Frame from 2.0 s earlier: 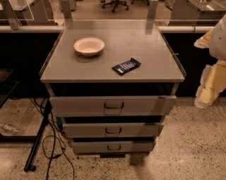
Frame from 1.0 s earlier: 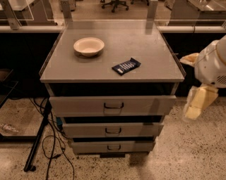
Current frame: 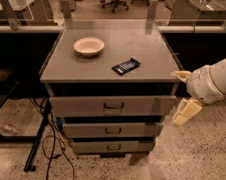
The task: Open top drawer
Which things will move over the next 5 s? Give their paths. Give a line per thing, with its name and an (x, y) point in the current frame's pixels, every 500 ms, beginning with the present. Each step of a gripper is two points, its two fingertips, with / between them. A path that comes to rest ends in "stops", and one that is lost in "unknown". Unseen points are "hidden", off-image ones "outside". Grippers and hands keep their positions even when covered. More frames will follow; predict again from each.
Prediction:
gray drawer with black handle: (113, 105) (113, 105) (113, 105) (113, 105) (113, 105) (113, 105) (113, 105) (113, 105) (113, 107) (113, 110) (113, 111)
robot gripper: (171, 74)/(176, 124) (163, 79)/(168, 128) (154, 84)/(156, 131) (147, 88)/(147, 132) (143, 90)/(141, 131) (140, 90)/(136, 129) (139, 88)/(135, 124) (138, 92)/(133, 116) (137, 97)/(134, 113) (136, 102)/(134, 112) (136, 103)/(135, 112)

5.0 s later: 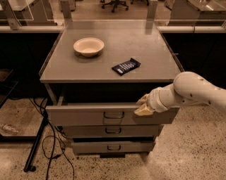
gray drawer with black handle: (113, 111) (113, 111) (113, 110) (113, 110) (113, 110) (113, 113) (113, 117) stops
robot gripper: (136, 103)/(135, 112) (136, 102)/(134, 113) (136, 99)/(133, 115) (138, 94)/(135, 120) (136, 102)/(134, 112) (139, 107)/(138, 116) (142, 115)/(141, 122) (142, 112)/(141, 123) (144, 108)/(142, 128) (144, 107)/(142, 128) (142, 113)/(142, 121)

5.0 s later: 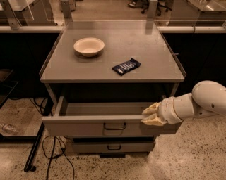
gray drawer with black handle: (113, 117) (113, 118) (113, 120) (113, 120) (113, 120) (113, 120) (113, 119) (113, 119) (113, 119) (113, 120) (112, 124)
robot gripper: (142, 113)/(142, 121) (143, 115)/(143, 122) (144, 118)/(144, 125) (147, 120)/(147, 124) (148, 121)/(148, 124) (149, 117)/(148, 129) (151, 106)/(150, 144) (153, 105)/(151, 148) (150, 109)/(149, 144) (148, 117)/(147, 132) (151, 128)/(150, 136)

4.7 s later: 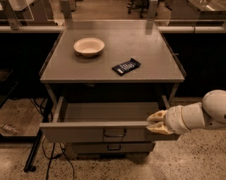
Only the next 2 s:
gray drawer with black handle: (113, 120) (112, 126) stops
robot gripper: (147, 120)/(147, 127) (153, 132)/(152, 140) (154, 133)/(153, 146) (155, 128)/(153, 149) (155, 123)/(153, 151)

